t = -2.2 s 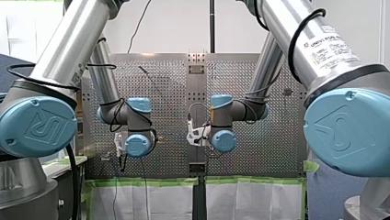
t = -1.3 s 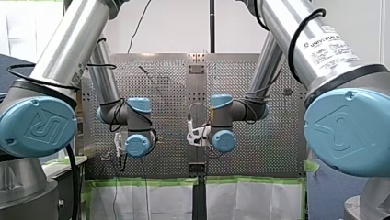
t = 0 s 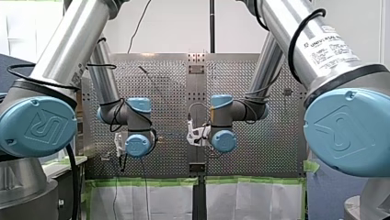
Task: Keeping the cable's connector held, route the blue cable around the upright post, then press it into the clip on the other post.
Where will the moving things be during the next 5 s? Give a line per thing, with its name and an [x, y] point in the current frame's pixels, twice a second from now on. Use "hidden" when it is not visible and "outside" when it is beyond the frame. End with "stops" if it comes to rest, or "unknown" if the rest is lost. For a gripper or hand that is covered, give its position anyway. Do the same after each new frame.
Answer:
robot's left gripper: [153, 134] [153, 134] [153, 134] [153, 134] [153, 134] [153, 134] [153, 134] [153, 134] [153, 134] [153, 134] [154, 145]
robot's right gripper: [209, 130] [209, 130] [209, 130] [209, 130] [209, 130] [209, 130] [209, 130] [209, 130] [209, 130] [209, 130] [208, 147]

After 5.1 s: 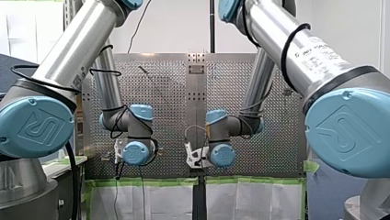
blue cable: [142, 174] [141, 169] [141, 164] [143, 152] [141, 143] [138, 135] [135, 132] [132, 128] [129, 125] [124, 126] [120, 127]
robot's left gripper: [154, 145] [160, 142] [157, 131] [156, 109] [149, 89] [137, 64] [135, 42] [134, 37] [132, 40] [128, 49] [131, 66]
robot's right gripper: [209, 153] [207, 156] [196, 133] [189, 102] [186, 77] [183, 61] [183, 46] [179, 50] [177, 57] [179, 63] [181, 68]

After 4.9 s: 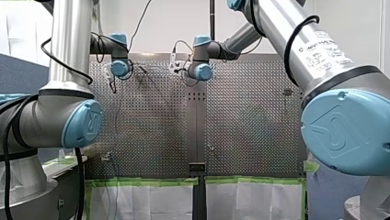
blue cable: [121, 126] [120, 129] [121, 132] [125, 134] [128, 136] [133, 140] [140, 146] [144, 149] [143, 145] [143, 140] [147, 138]
robot's left gripper: [131, 64] [132, 67] [135, 82] [136, 84] stops
robot's right gripper: [181, 67] [182, 73] [182, 81] [183, 87] [186, 99] [191, 114] [193, 134] [193, 148] [195, 160] [198, 171] [202, 182]

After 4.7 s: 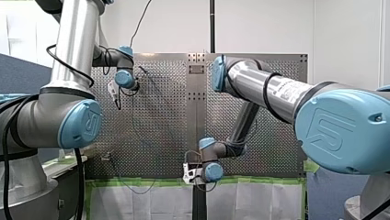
blue cable: [145, 140] [149, 137] [153, 135] [154, 134] [155, 132] [156, 131] [156, 129] [156, 127] [156, 126] stops
robot's right gripper: [200, 177] [206, 185] [214, 195] [222, 199] [227, 197] [229, 182] [232, 169] [234, 170] [237, 169] stops

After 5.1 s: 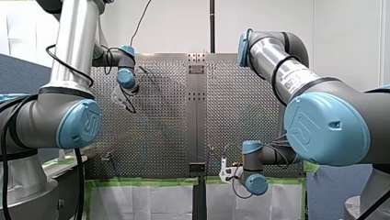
robot's left gripper: [135, 88] [136, 90] [133, 91] [129, 91] [128, 92] [128, 99] [128, 97] [127, 98] [130, 95] [126, 82] [120, 61]

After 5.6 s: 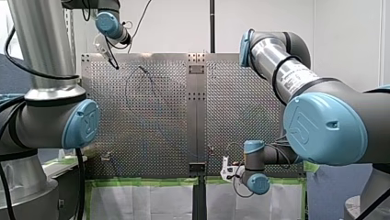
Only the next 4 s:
robot's left gripper: [127, 37] [133, 50] [134, 52] [136, 58] [136, 59] [137, 59] [134, 60] stops

